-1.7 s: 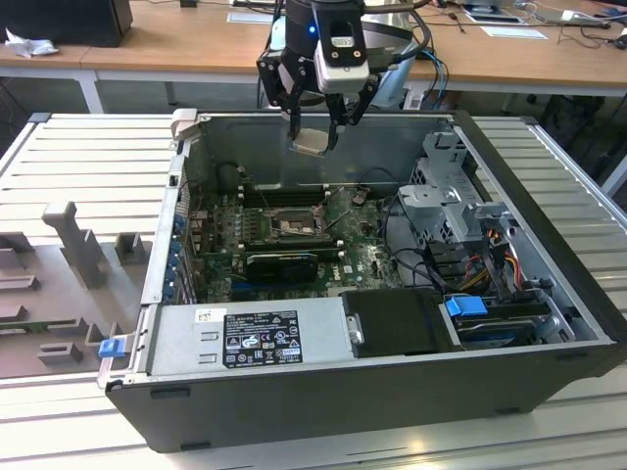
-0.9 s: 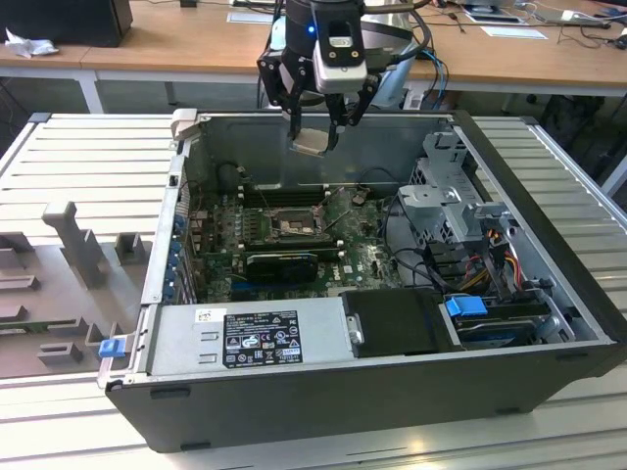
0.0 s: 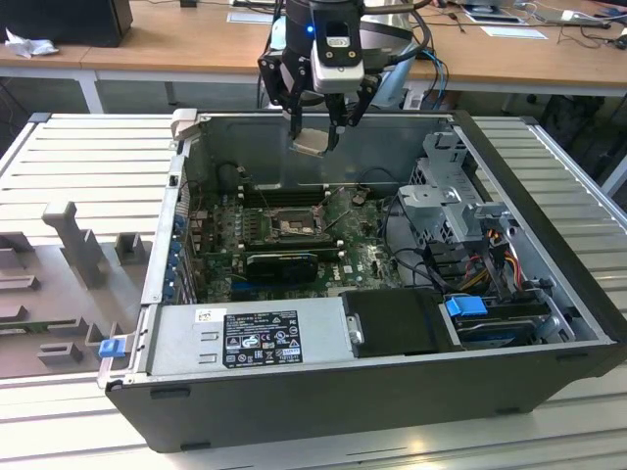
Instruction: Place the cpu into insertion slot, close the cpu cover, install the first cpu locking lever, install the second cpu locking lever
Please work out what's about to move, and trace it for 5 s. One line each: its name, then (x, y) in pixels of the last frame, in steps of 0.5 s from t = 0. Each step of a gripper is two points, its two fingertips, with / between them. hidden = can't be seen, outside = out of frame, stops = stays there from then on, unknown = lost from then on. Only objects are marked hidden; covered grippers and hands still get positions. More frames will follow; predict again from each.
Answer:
gripper: (330, 147)/(298, 138) (330, 147)/(299, 138) (330, 148)/(299, 138) (330, 148)/(299, 138) (330, 148)/(300, 138) (330, 148)/(300, 138) (330, 149)/(301, 138) (330, 152)/(303, 139) (324, 153)/(297, 140) (324, 157)/(300, 142) (324, 161)/(301, 146)

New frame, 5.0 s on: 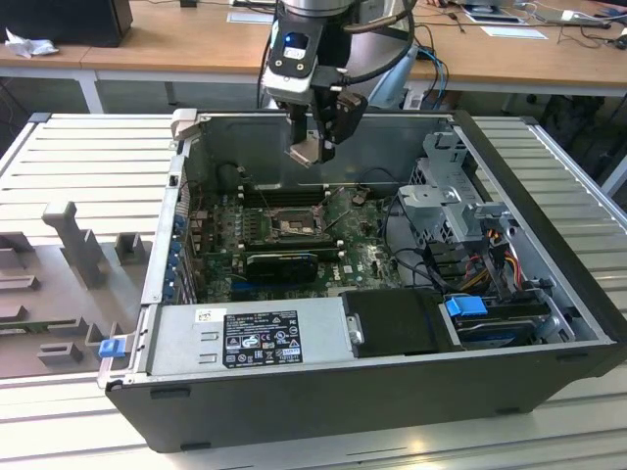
square silver CPU: (310, 151) (309, 155) (309, 157) (309, 159) (309, 160) (309, 161) (309, 163) (309, 167) (310, 170) (310, 175) (310, 180)
gripper: (324, 161)/(301, 146) (323, 166)/(300, 150) (323, 167)/(300, 152) (323, 169)/(300, 153) (322, 170)/(301, 153) (322, 171)/(301, 155) (322, 174)/(304, 156) (321, 178)/(306, 159) (319, 183)/(308, 163) (318, 187)/(309, 167) (316, 194)/(311, 174)

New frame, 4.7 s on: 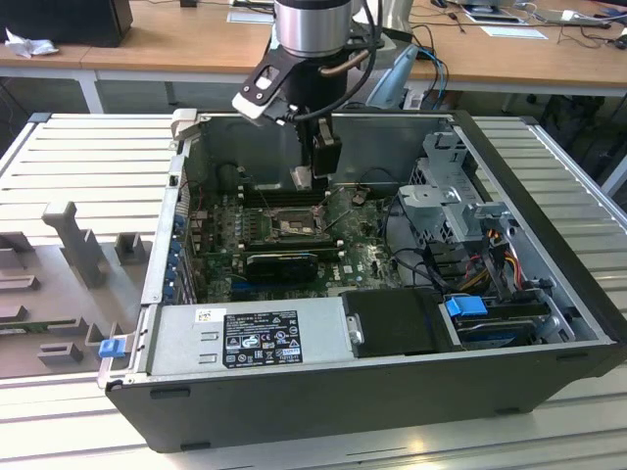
square silver CPU: (310, 176) (310, 183) (309, 190) (307, 194) (305, 198) (302, 203) (300, 207) (297, 211) (295, 214) (295, 217) (296, 221)
gripper: (318, 189)/(310, 169) (315, 197)/(312, 177) (314, 202)/(311, 181) (313, 207)/(311, 186) (311, 213)/(307, 192) (306, 219)/(302, 198) (304, 221)/(300, 201) (299, 225)/(296, 204) (295, 226)/(293, 206) (297, 231)/(295, 211) (298, 233)/(296, 214)

